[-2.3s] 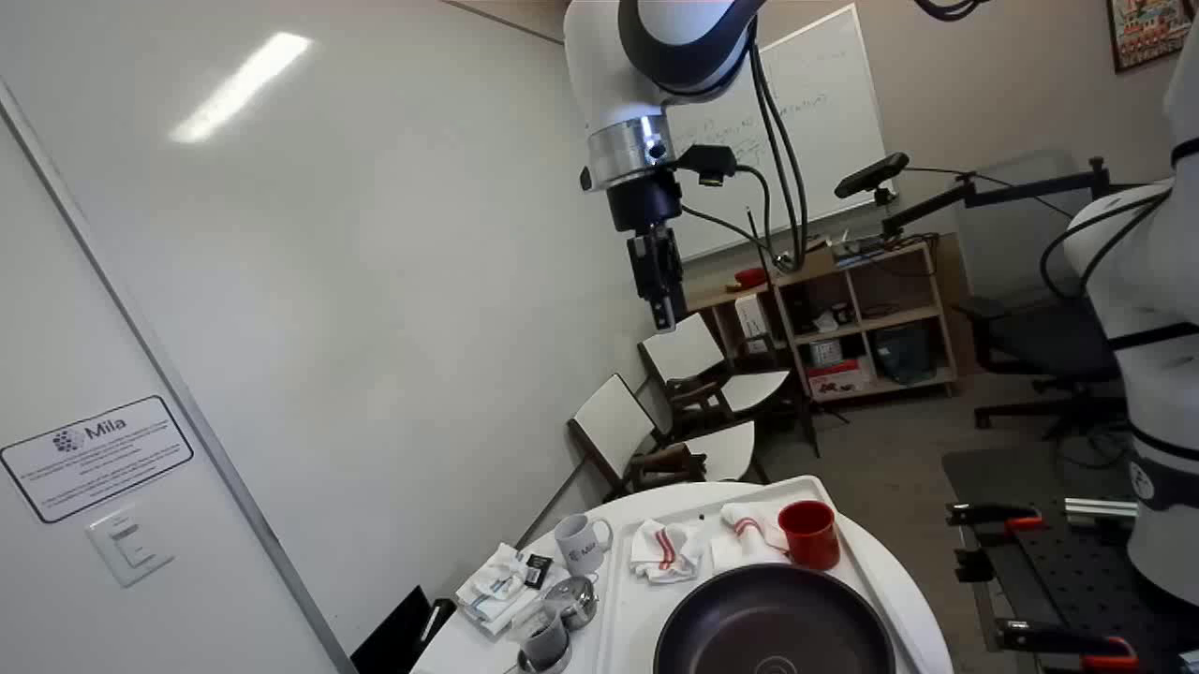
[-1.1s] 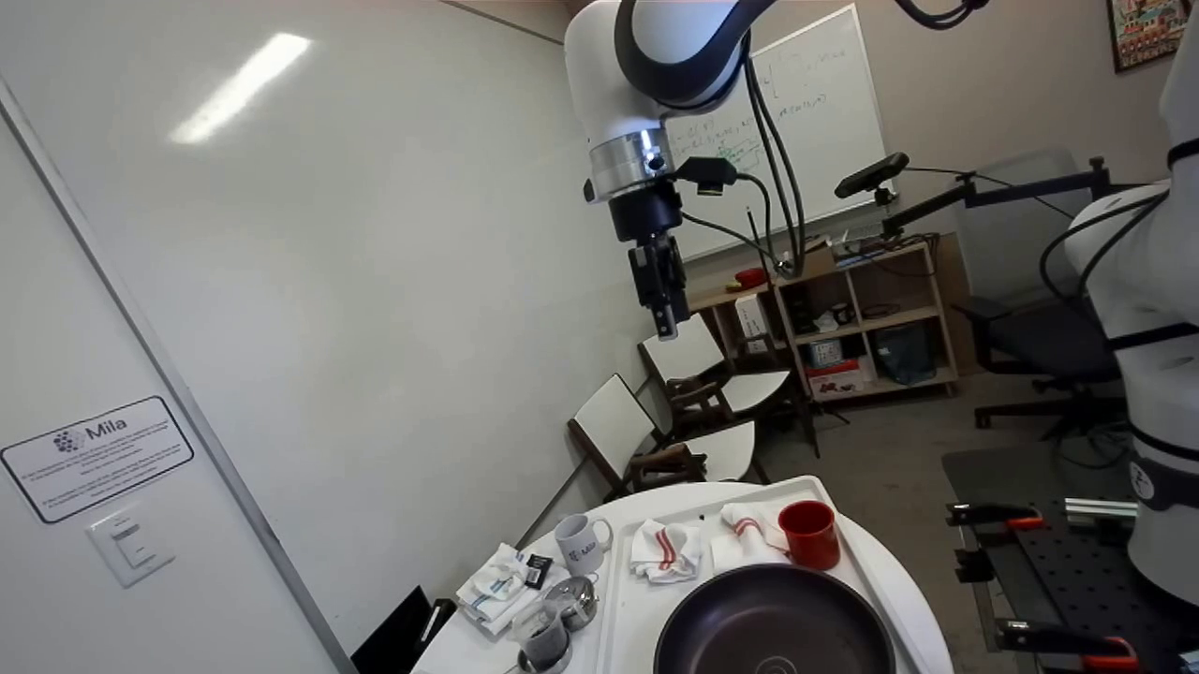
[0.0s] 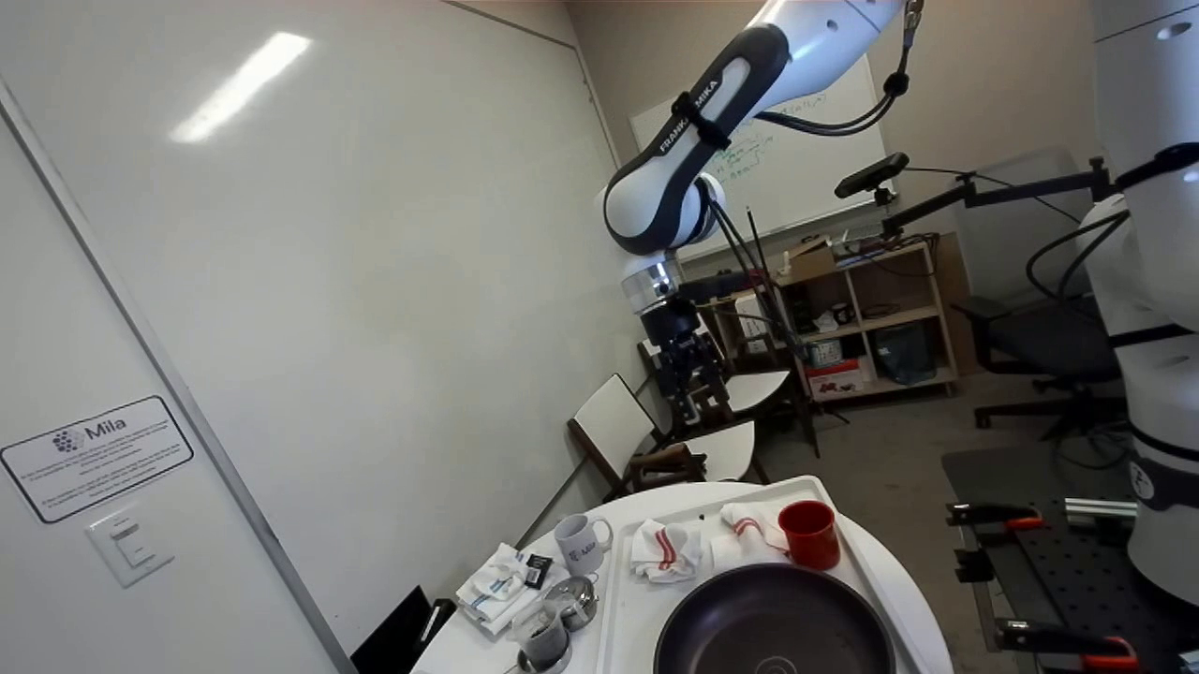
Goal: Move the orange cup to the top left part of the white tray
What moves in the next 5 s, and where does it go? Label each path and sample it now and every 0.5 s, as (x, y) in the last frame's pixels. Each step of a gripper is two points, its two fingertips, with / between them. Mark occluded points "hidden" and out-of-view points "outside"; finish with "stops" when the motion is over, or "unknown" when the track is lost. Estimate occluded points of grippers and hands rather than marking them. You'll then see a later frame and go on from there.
gripper: (722, 400)/(695, 421) (734, 430)/(700, 449) (760, 448)/(725, 469) (800, 467)/(766, 491) (806, 469)/(771, 494) (805, 468)/(770, 492) (798, 467)/(763, 491) (794, 480)/(759, 504) (795, 495)/(759, 518) (802, 502)/(765, 525) (808, 509)/(770, 533)

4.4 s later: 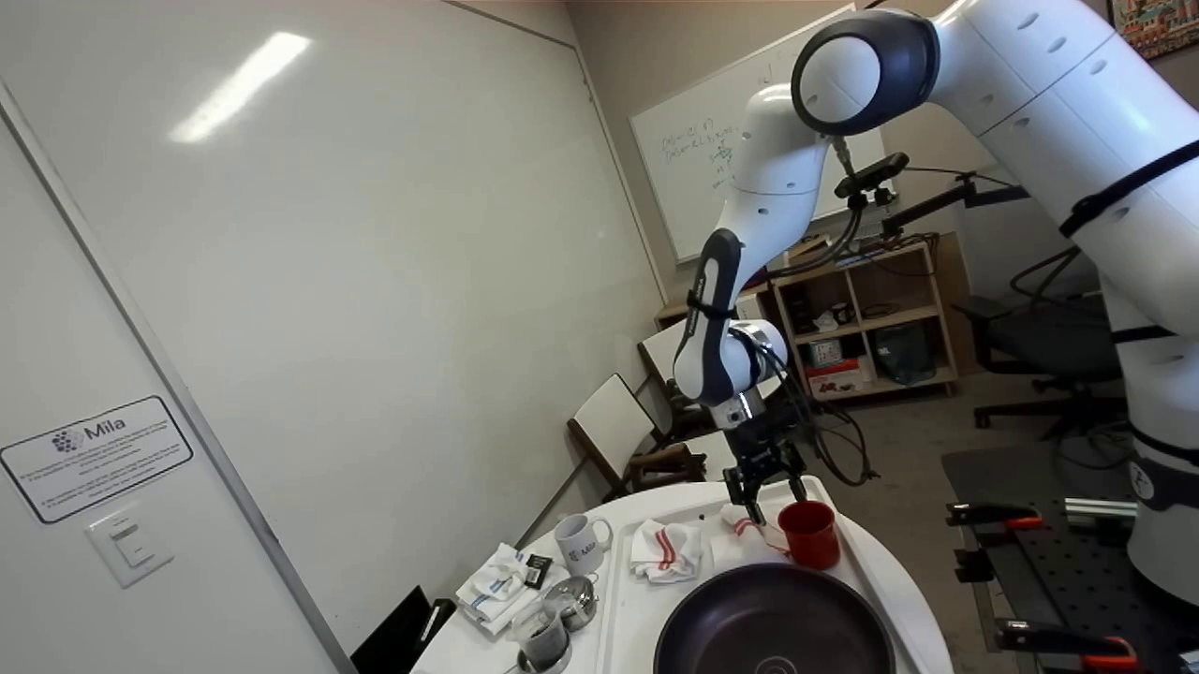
red-orange cup: (809, 535) (809, 535) (809, 535) (809, 535) (810, 535) (813, 534) (811, 524) (794, 494) (768, 467) (738, 461) (711, 488)
gripper: (801, 501)/(764, 524) (807, 508)/(770, 531) (811, 517)/(773, 540) (816, 523)/(778, 547) (809, 533)/(784, 549) (799, 541)/(796, 543) (798, 536)/(795, 538) (780, 504)/(777, 507) (753, 471)/(751, 473) (724, 471)/(721, 473) (698, 508)/(695, 511)

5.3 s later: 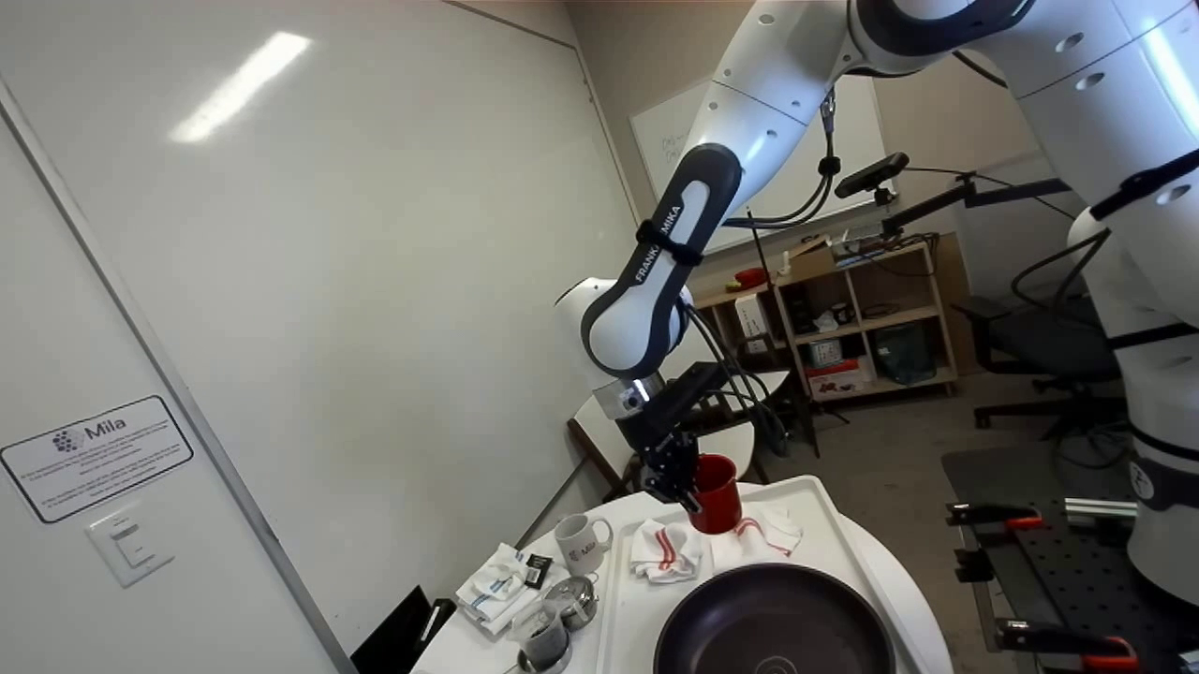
red-orange cup: (710, 494) (712, 496) (680, 513) (634, 541) (608, 575) (582, 609) (566, 629) hidden hidden hidden hidden
gripper: (699, 508)/(697, 511) (700, 509)/(698, 512) (670, 525)/(668, 528) (619, 558)/(616, 561) (608, 582)/(607, 587) (579, 621)/(579, 626) (571, 663)/(572, 668) outside outside outside outside

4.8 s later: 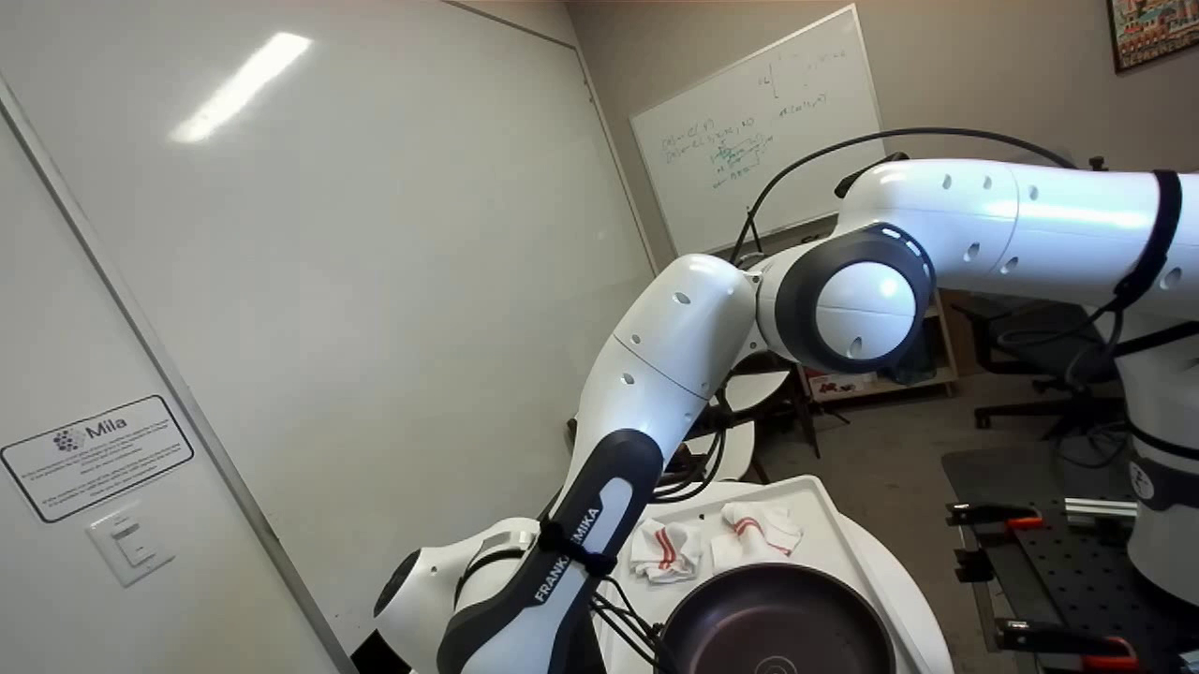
gripper: outside outside outside outside outside outside outside outside (576, 608)/(562, 672) (612, 562)/(590, 619) (665, 547)/(637, 598)

